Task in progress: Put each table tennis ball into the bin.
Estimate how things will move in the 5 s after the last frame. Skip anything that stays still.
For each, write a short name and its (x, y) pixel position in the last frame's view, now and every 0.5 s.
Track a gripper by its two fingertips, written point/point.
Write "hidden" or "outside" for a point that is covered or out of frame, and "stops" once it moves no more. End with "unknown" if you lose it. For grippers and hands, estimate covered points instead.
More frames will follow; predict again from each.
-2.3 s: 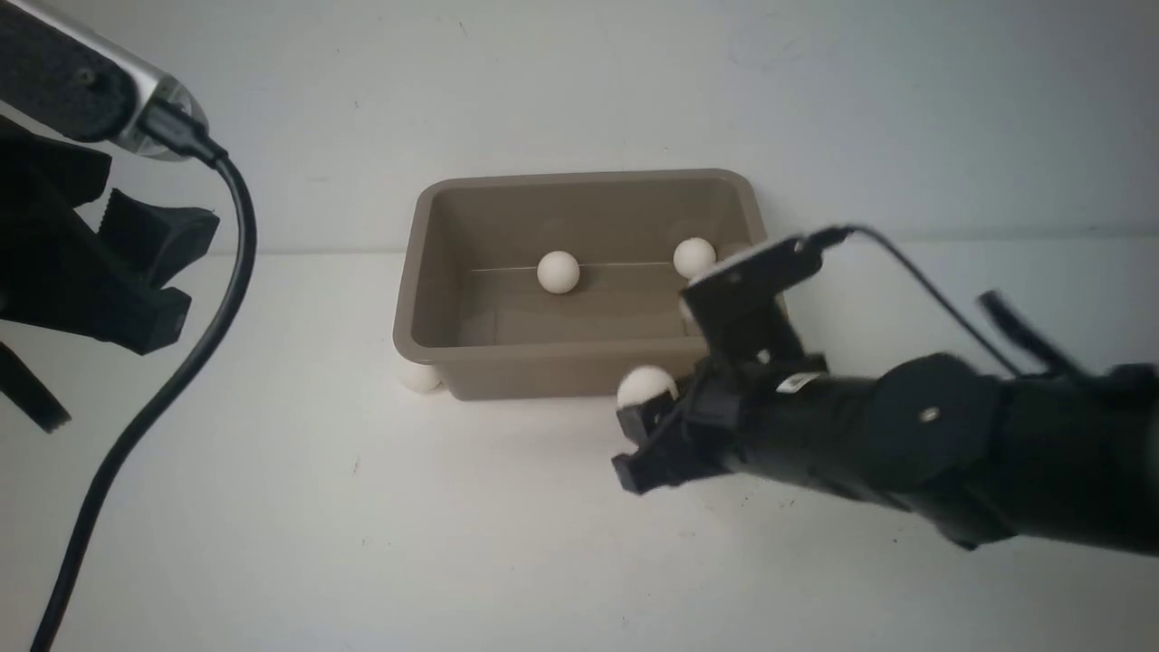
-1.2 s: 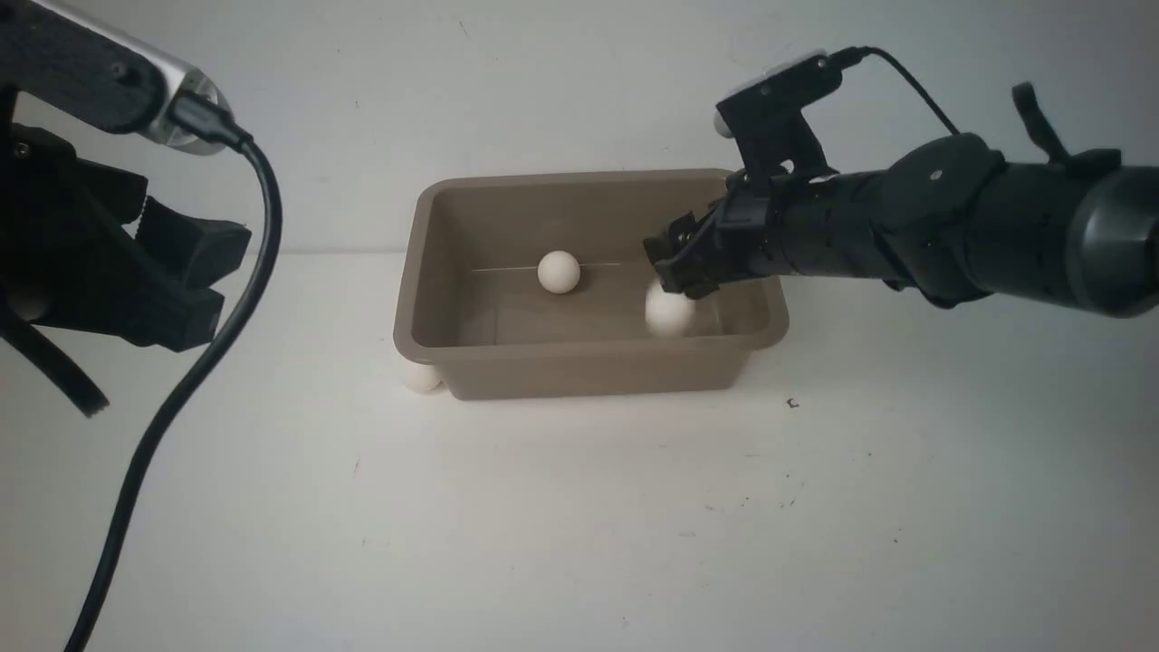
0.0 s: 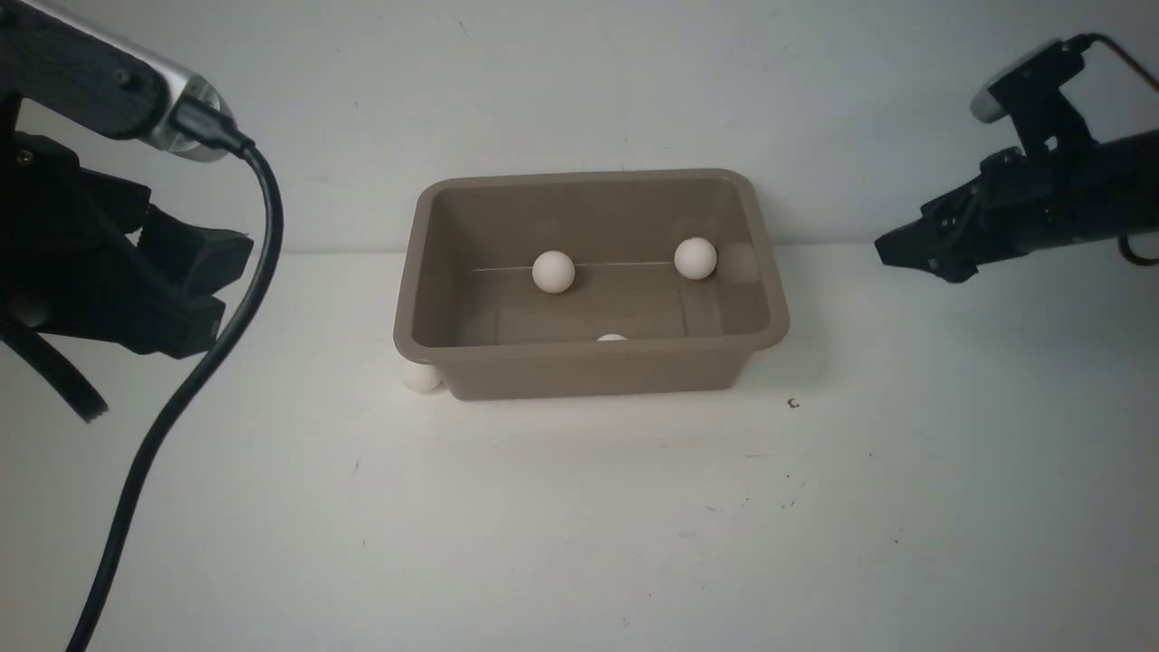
brown plastic bin: (590, 283) (590, 283) (590, 283) (590, 283) (590, 283) (590, 283) (577, 282) (564, 281) (554, 281) stops
white table tennis ball: (612, 353) (608, 353) (610, 353) (610, 353) (610, 353) (608, 353) (601, 353) (593, 353) stops
white table tennis ball: hidden hidden hidden hidden hidden hidden hidden hidden hidden (765, 247) (804, 165)
white table tennis ball: (422, 369) (422, 369) (422, 369) (422, 369) (422, 369) (420, 369) (370, 365) (321, 360) (275, 357) (259, 355) (252, 355)
white table tennis ball: (695, 259) (695, 259) (695, 259) (695, 259) (695, 259) (695, 259) (674, 260) (653, 262) (630, 264) (612, 267) (607, 268)
robot's left gripper: (157, 212)/(237, 252) (164, 227)/(243, 267) (164, 231)/(243, 270) (169, 239)/(247, 278) (172, 240)/(249, 279) (171, 240)/(249, 279) (171, 245)/(249, 284) (172, 252)/(249, 291) (172, 252)/(249, 291) (132, 244)/(211, 288) (43, 224)/(134, 263)
robot's right gripper: (881, 249)/(918, 220) (831, 244)/(855, 216) (786, 274)/(806, 243) (767, 276)/(789, 243) (760, 287)/(782, 258) (749, 285)/(771, 257) (746, 270)/(773, 243) (715, 297)/(740, 271) (716, 293)/(737, 271) (749, 266)/(771, 242) (802, 168)/(825, 141)

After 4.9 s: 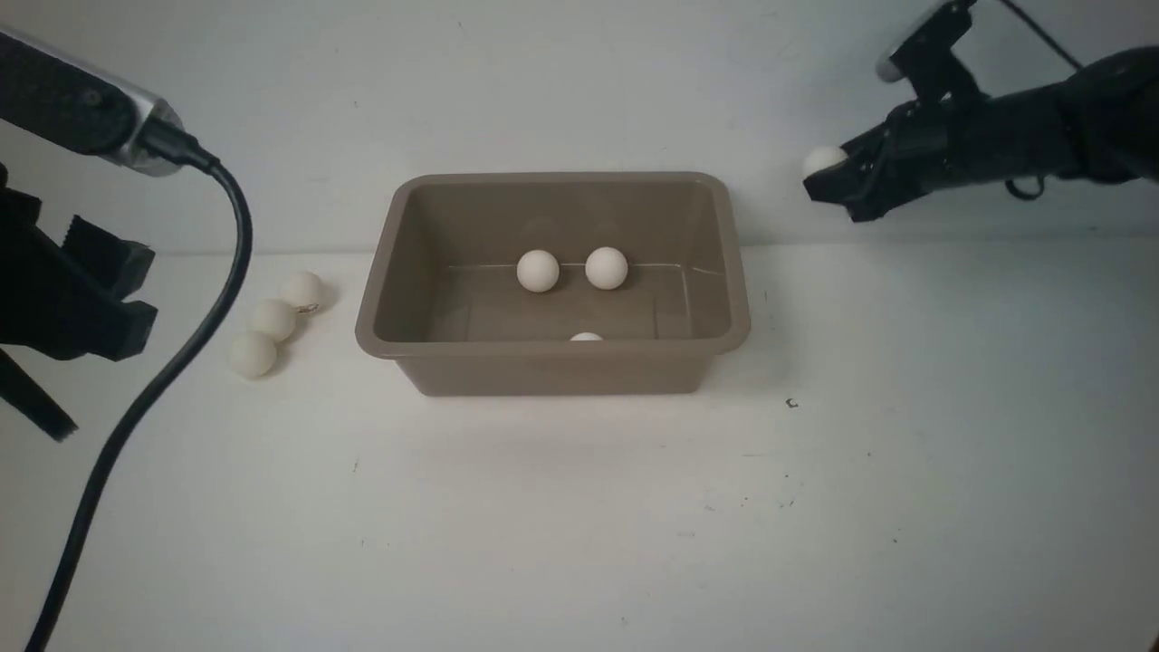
white table tennis ball: (826, 168) (717, 150) (688, 288) (467, 308) (458, 316) stops
white table tennis ball: (273, 321) (277, 321) (277, 321) (277, 321) (280, 321) (285, 323) (295, 326) (308, 328) (324, 330) stops
white table tennis ball: (302, 292) (315, 295) (328, 302) (344, 308) (358, 313) hidden hidden hidden hidden hidden hidden
robot's left gripper: (44, 223)/(136, 264) (80, 249)/(165, 287) (110, 246)/(191, 283) outside/(84, 285) outside/(88, 273) (69, 260)/(149, 284) (80, 275)/(155, 290) (64, 287)/(134, 309) (202, 337)/(254, 353) (243, 353)/(289, 375) (178, 252)/(218, 274)
robot's right gripper: (806, 183)/(830, 157) (696, 172)/(712, 144) (677, 226)/(707, 192) (759, 62)/(801, 19) outside outside (1135, 271)/outside (1112, 277)/outside (1106, 274)/outside (1102, 270)/outside (1094, 273)/outside

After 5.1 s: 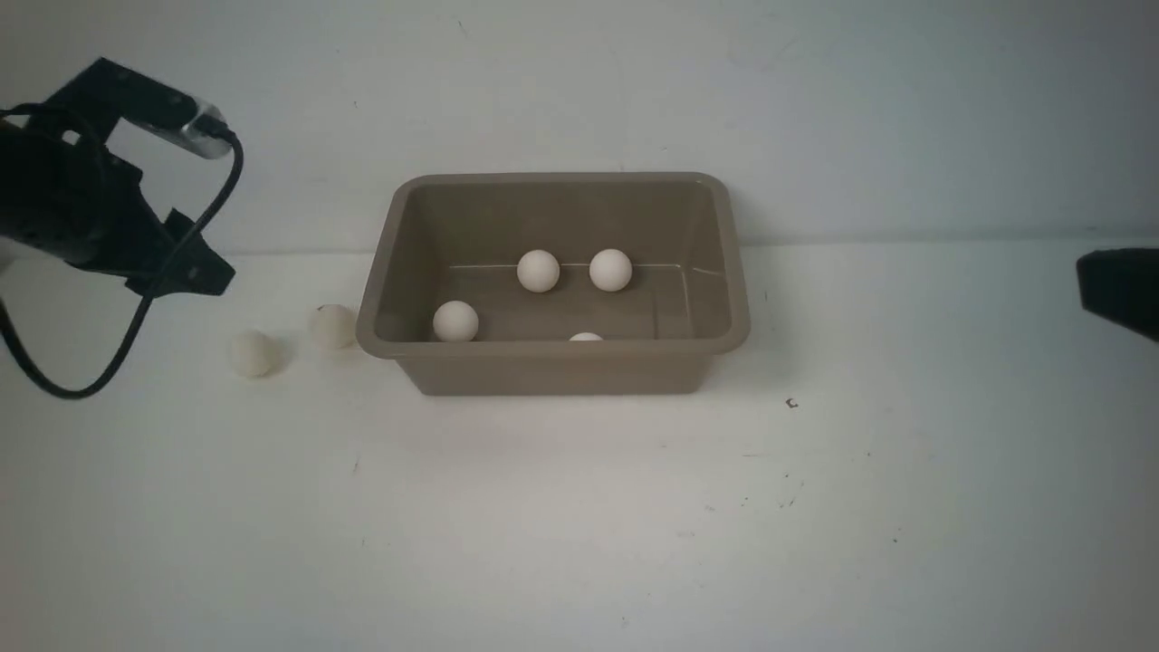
white table tennis ball: (252, 355) (252, 355) (252, 355) (252, 355) (256, 355) (255, 351) (303, 293) (440, 206) (539, 243) (637, 280) (661, 290)
robot's left gripper: (188, 258)/(225, 278) (193, 289)/(228, 306) (219, 316)/(256, 329) (220, 308)/(258, 321) (231, 338)/(268, 349) (236, 344)/(266, 353) (274, 209)/(301, 215) (456, 220)/(478, 242) (391, 195)/(431, 224) (251, 211)/(286, 242) (295, 277)/(326, 305)
robot's right gripper: (1093, 278)/outside (1086, 276)/outside (1083, 274)/outside (1078, 272)/outside (1076, 271)/(1157, 205) (1078, 262)/outside (1081, 253)/(1157, 191) (1081, 253)/(1157, 191) (1078, 261)/(1153, 199) stops

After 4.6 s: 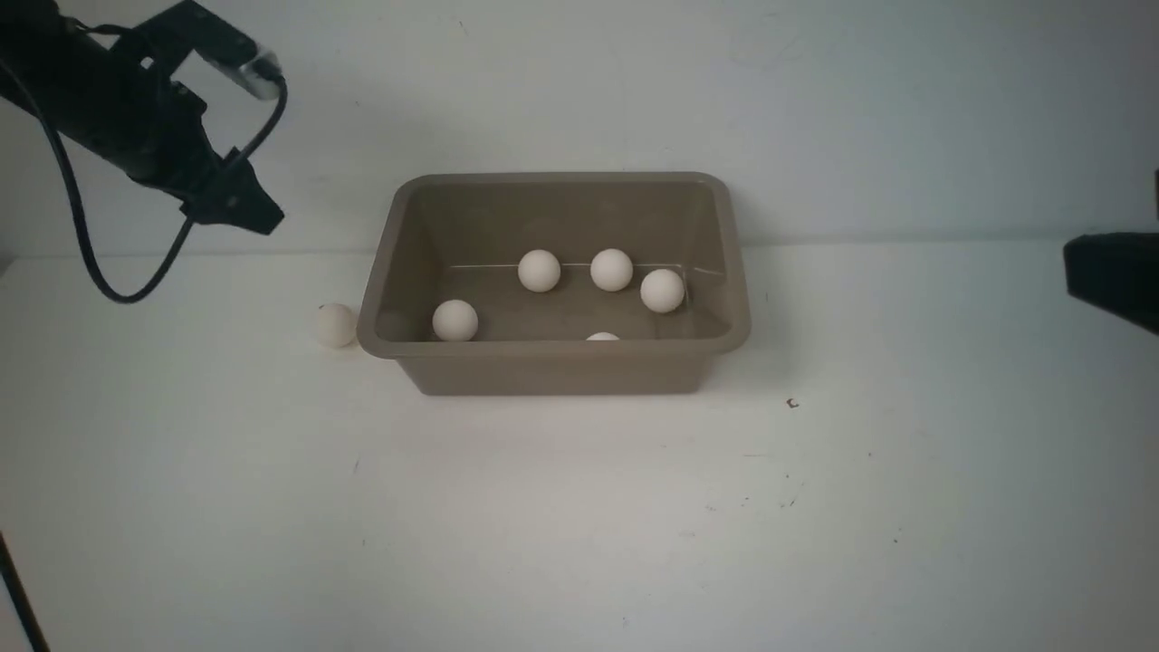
white table tennis ball: (333, 326) (333, 326) (334, 327) (335, 330) (393, 277) (465, 210) (509, 313) (526, 334) (537, 336) (547, 337) (549, 335)
robot's left gripper: (269, 241)/(302, 271) (300, 285)/(330, 313) (309, 291)/(341, 318) (326, 311)/(357, 336) (302, 279)/(323, 300) (467, 203)/(481, 224) (438, 194)/(464, 226) (254, 177)/(272, 213) (322, 230)/(352, 254) (341, 235)/(370, 254) (357, 251)/(387, 266)

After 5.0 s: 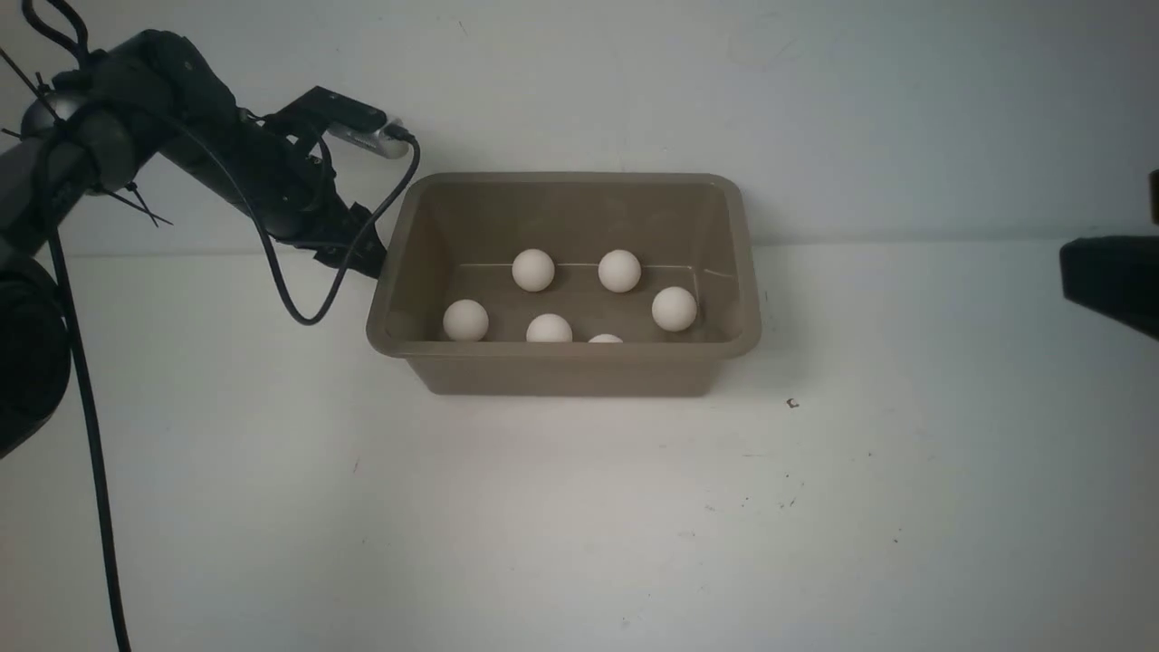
brown plastic bin: (565, 281) (589, 284) stops
white table tennis ball: (605, 355) (625, 359) (636, 359) (628, 359) (630, 359) (631, 359) (632, 359) (632, 359) (637, 359) (637, 359) (627, 359)
white table tennis ball: (465, 321) (484, 321) stops
white table tennis ball: (674, 308) (695, 312) stops
white table tennis ball: (549, 335) (563, 335) (576, 337) (579, 340) (579, 340) (579, 340) (579, 340) (579, 340) (589, 339) (595, 332) (587, 322)
white table tennis ball: hidden (400, 306) (400, 306) (400, 304) (395, 278) (390, 251) (413, 212) (499, 236) (579, 290) (645, 299) (652, 298)
white table tennis ball: (532, 270) (558, 270) (576, 272) stops
white table tennis ball: (619, 270) (639, 273) (657, 273) (659, 273) (656, 273) (653, 273) (652, 273) (652, 273) (655, 273) (666, 271) (672, 271)
robot's left gripper: (357, 251)/(387, 266) (383, 269)/(413, 285) (377, 277)/(406, 294) (377, 280)/(407, 295) (381, 301)/(410, 316) (380, 273)/(404, 289) (403, 200)/(428, 218) (507, 238)/(524, 255) (452, 152)/(485, 180) (409, 78)/(443, 102) (432, 65)/(464, 85)
robot's right gripper: (1074, 265)/(1148, 202) (1074, 265)/(1148, 202) (1074, 265)/(1149, 202) (1074, 265)/(1149, 202) (1074, 265)/(1149, 202) (1076, 258)/(1152, 194) (1077, 256)/(1153, 193) (1077, 256)/(1153, 193) (1092, 245)/outside outside outside

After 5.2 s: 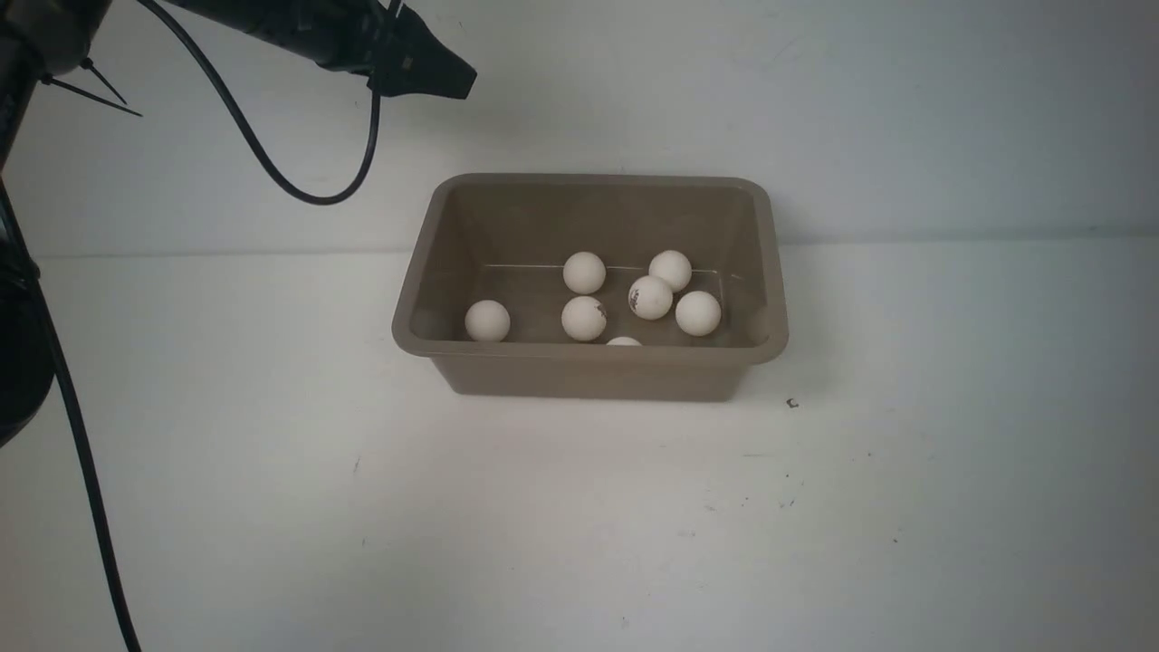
white table tennis ball: (670, 272) (654, 273) (643, 273) stops
robot's left gripper: (435, 62)/(467, 82) (437, 60)/(469, 80) (455, 44)/(486, 59) (452, 51)/(478, 64) (453, 50)/(479, 64) outside outside outside outside outside outside

